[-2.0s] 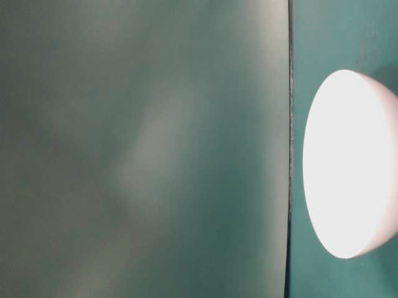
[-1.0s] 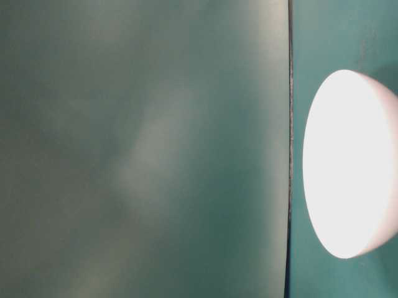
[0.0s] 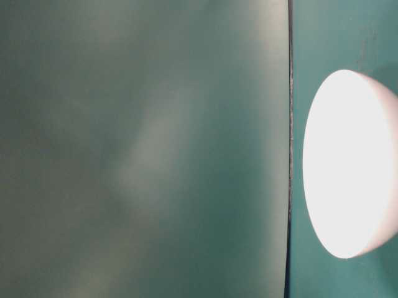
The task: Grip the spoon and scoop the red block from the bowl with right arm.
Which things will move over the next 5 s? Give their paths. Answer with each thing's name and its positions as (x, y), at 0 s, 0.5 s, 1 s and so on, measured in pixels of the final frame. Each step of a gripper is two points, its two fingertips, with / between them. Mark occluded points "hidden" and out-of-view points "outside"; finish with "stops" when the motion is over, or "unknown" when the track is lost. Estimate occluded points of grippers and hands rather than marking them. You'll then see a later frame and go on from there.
red plastic spoon: hidden hidden hidden hidden hidden hidden hidden hidden (393, 12) (309, 36) (237, 59)

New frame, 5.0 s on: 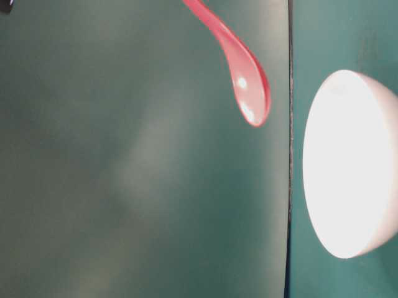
red plastic spoon: (236, 59) (244, 86) (267, 98) (293, 103) (319, 100) (348, 62) (376, 24) hidden hidden hidden hidden
robot's right gripper: outside (185, 18)/(195, 33) (208, 49)/(214, 55) (245, 60)/(245, 62) (262, 48)/(260, 50) outside outside outside outside outside outside

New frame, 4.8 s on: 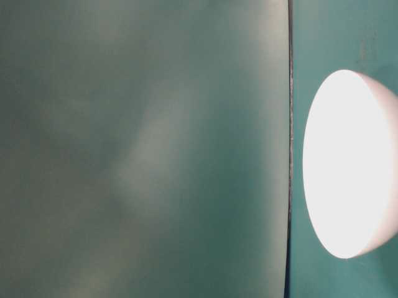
red plastic spoon: hidden hidden hidden hidden hidden hidden hidden hidden hidden (310, 30) (265, 45)

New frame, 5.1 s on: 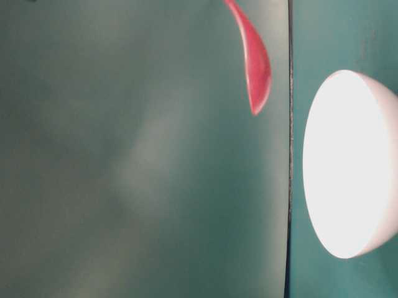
red plastic spoon: (251, 50) (284, 79) (316, 97) (342, 99) (352, 111) (352, 137) (348, 153) (345, 168) (347, 165) (342, 154) (318, 138)
red block: hidden hidden hidden hidden hidden (377, 196) (371, 207) (364, 224) (364, 215) (354, 199) (323, 180)
white bowl: (353, 164) (353, 164) (353, 164) (353, 164) (353, 164) (353, 164) (353, 165) (353, 174) (353, 171) (354, 165) (354, 165)
robot's right gripper: outside (235, 19)/(240, 31) (266, 59)/(263, 64) (294, 65)/(287, 70) (308, 89)/(298, 92) (307, 111)/(296, 112) (304, 125)/(293, 124) (301, 141)/(290, 138) (309, 129)/(297, 124) (312, 106)/(300, 104) (288, 76)/(279, 79)

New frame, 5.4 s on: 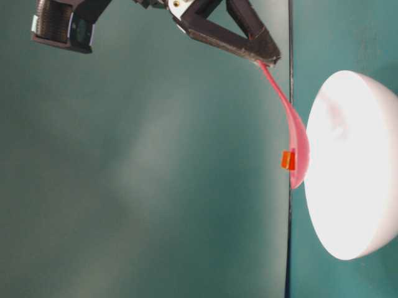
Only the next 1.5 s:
red plastic spoon: (291, 125) (238, 150) (163, 148) (136, 142)
red block: (290, 160) (236, 186) (163, 184) (135, 179)
robot's right gripper: (272, 57)/(265, 63) (214, 82)/(213, 86) (137, 75)/(145, 82) (110, 67)/(121, 75)

